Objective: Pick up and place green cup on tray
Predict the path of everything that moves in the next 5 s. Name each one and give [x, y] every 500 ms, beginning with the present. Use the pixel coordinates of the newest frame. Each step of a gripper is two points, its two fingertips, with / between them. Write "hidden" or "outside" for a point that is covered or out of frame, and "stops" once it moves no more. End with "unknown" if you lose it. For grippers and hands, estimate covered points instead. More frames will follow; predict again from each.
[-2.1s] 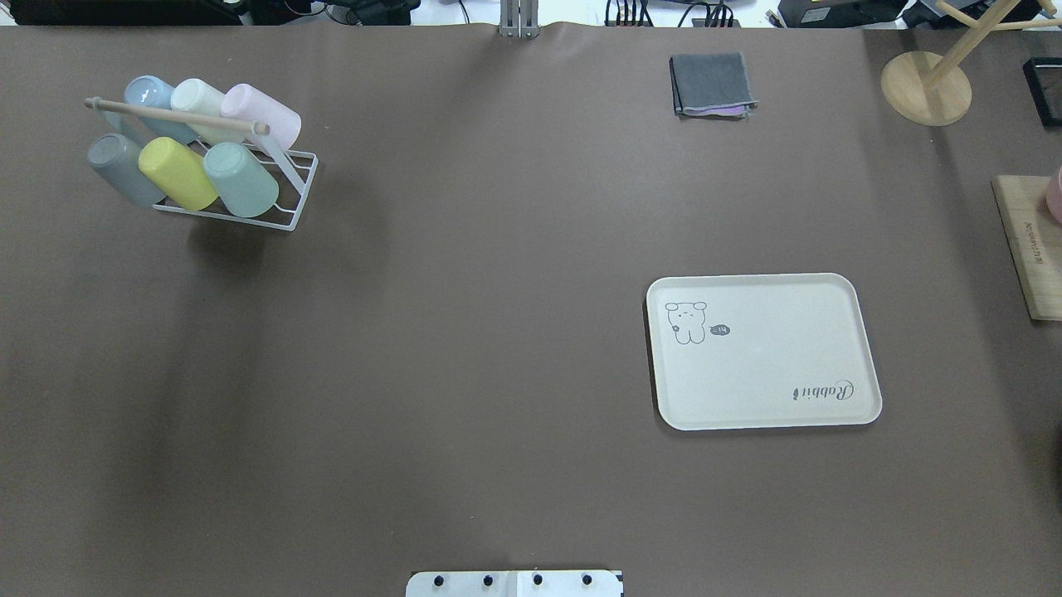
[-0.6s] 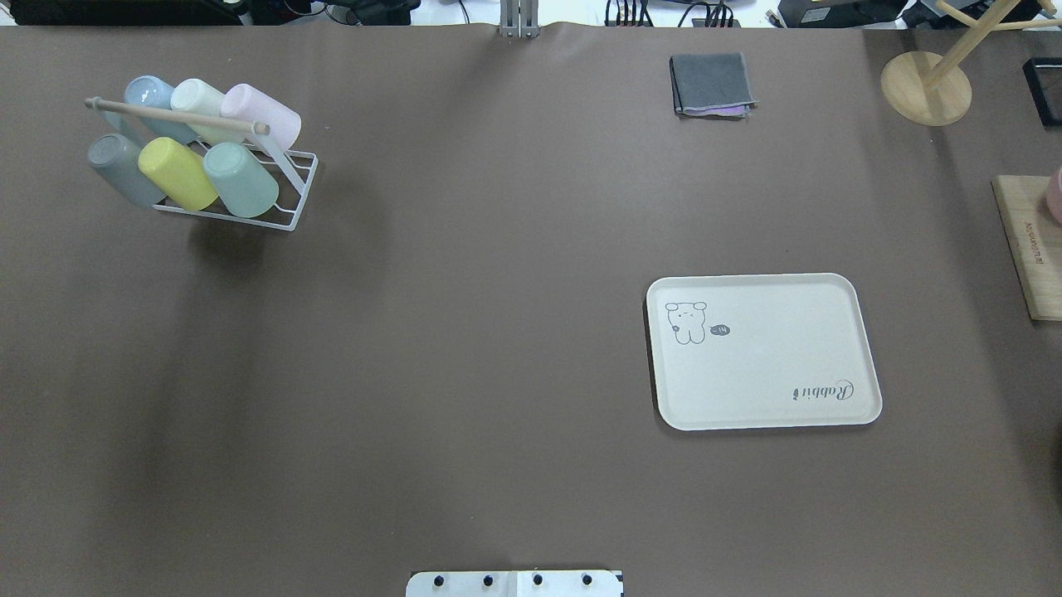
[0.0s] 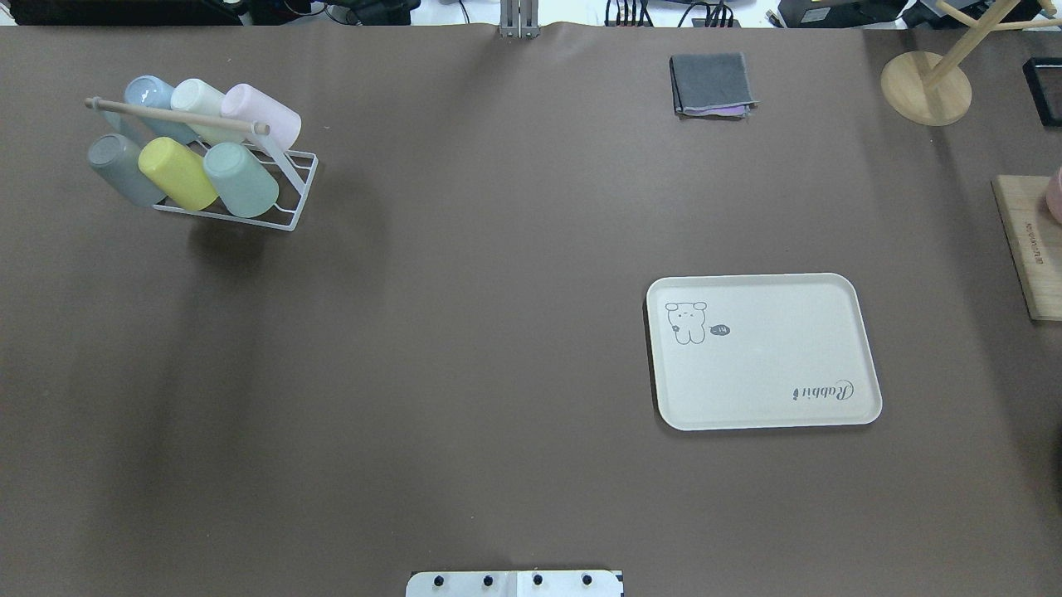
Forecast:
robot's left gripper: outside outside outside outside outside outside outside/[20, 126] [133, 181]/[205, 165] [213, 210]/[281, 221] [271, 254]/[322, 303] [237, 218]/[237, 289]
robot's right gripper: outside outside outside [1031, 234]/outside [930, 271]/[983, 276] [864, 312]/[911, 316] [846, 334]/[888, 335] [850, 339]/[874, 339] [850, 339]/[868, 339] [850, 338]/[861, 338] [850, 340]/[859, 340]

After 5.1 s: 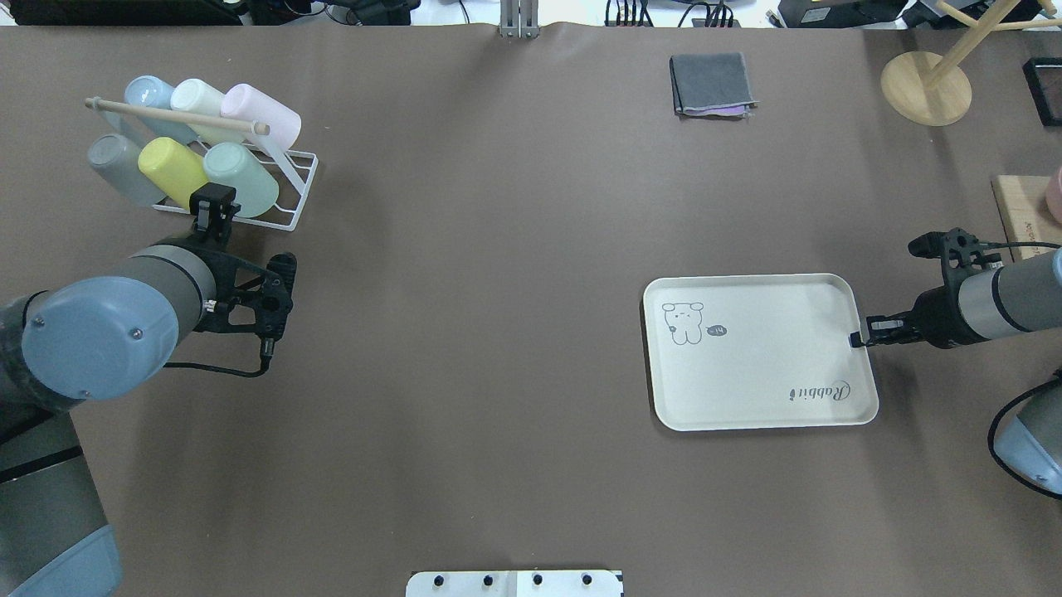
white rabbit tray: [760, 352] [759, 359] [696, 336] [625, 309] [570, 290] [535, 282] [506, 278] [500, 290] [503, 301] stops
robot's left gripper: [232, 207]/[219, 276] [230, 201]/[188, 251] [242, 205]/[187, 241] [253, 209]/[195, 240] [274, 201]/[216, 230] [269, 193]/[209, 220] [273, 185]/[216, 212] [272, 173]/[215, 199] [273, 155]/[215, 179] [264, 140]/[205, 162] [264, 139]/[204, 161]
robot's right gripper: [851, 340]/[858, 340] [853, 343]/[855, 343] [843, 343]/[846, 343] [752, 291]/[754, 291] [673, 279]/[676, 279] [633, 262]/[636, 262] [606, 259]/[609, 259] [599, 271]/[602, 271] [605, 285]/[607, 284] [609, 290]/[612, 290] [610, 291]/[613, 291]

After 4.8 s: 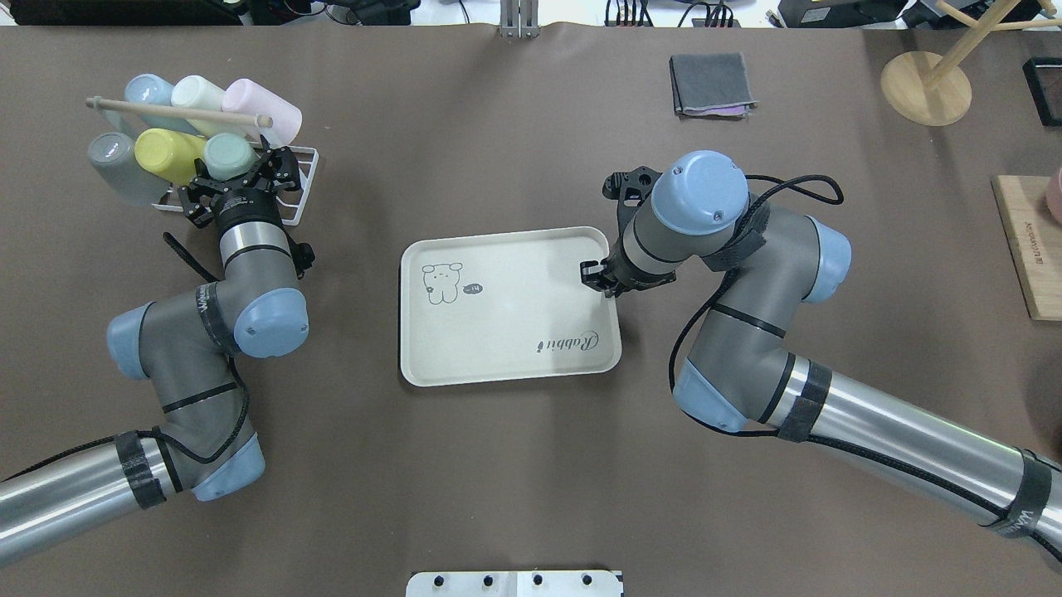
green cup: [234, 163] [233, 161] [231, 152] [228, 144] [222, 145] [220, 149] [226, 158] [220, 159] [213, 154] [244, 157] [292, 164]
robot's left gripper: [264, 139]/[204, 161] [265, 141]/[206, 163] [258, 136]/[211, 152] [252, 119]/[206, 133] [249, 117]/[202, 129] [247, 130]/[200, 142] [256, 141]/[210, 152] [252, 142]/[205, 151] [252, 143]/[204, 151] [240, 121]/[192, 132] [280, 114]/[252, 138]
robot's right gripper: [610, 291]/[612, 291] [611, 291]/[614, 291] [614, 292]/[616, 292] [615, 288]/[623, 288] [647, 265]/[664, 265] [745, 205]/[786, 210] [885, 157]/[948, 162] outside outside outside outside

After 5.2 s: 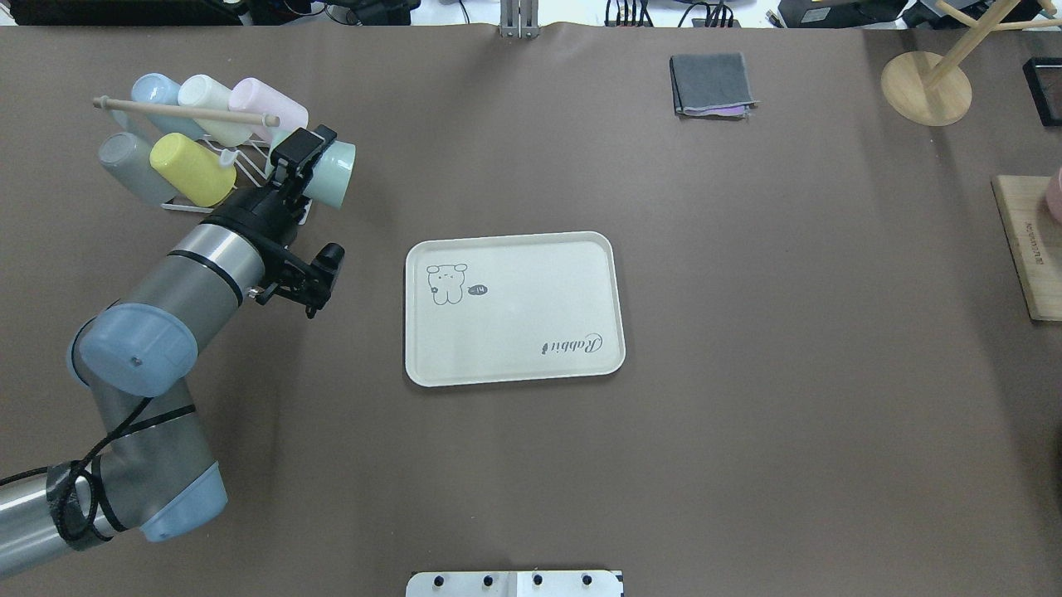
green cup: [315, 168] [393, 186] [470, 204] [524, 231] [550, 263] stops
robot's left gripper: [330, 131]/[319, 167] [421, 166]/[435, 213] [478, 184]/[501, 227] [534, 211]/[558, 249] [552, 251]/[575, 286] stops

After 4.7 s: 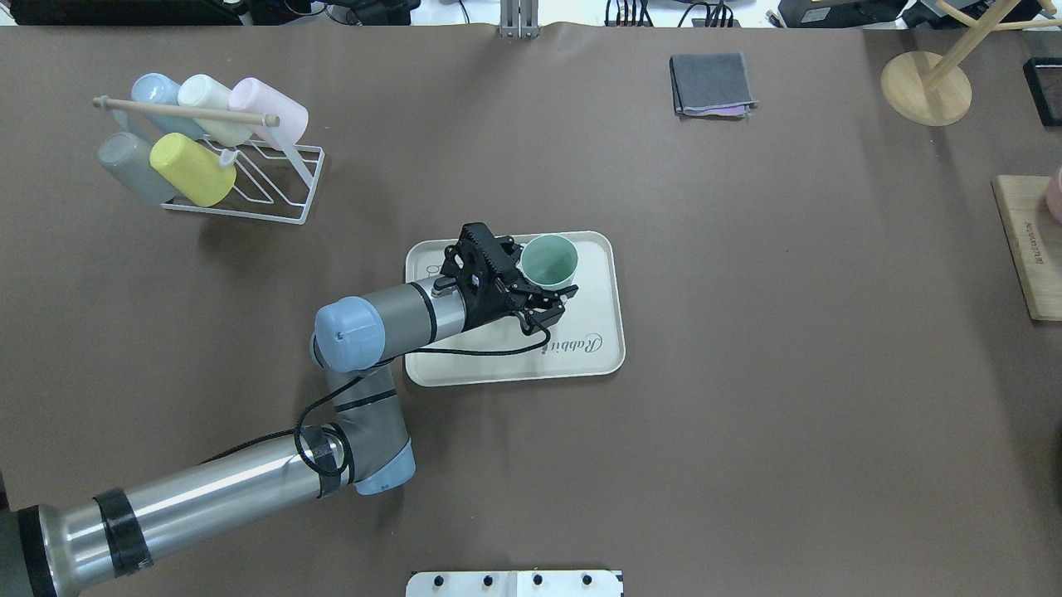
robot's left gripper: [548, 252]/[575, 289] [547, 251]/[576, 290] [543, 245]/[577, 291] [559, 231]/[594, 280] [593, 171]/[635, 223] [604, 100]/[655, 153] [439, 6]/[496, 51] outside/[273, 8] outside/[66, 53] outside outside

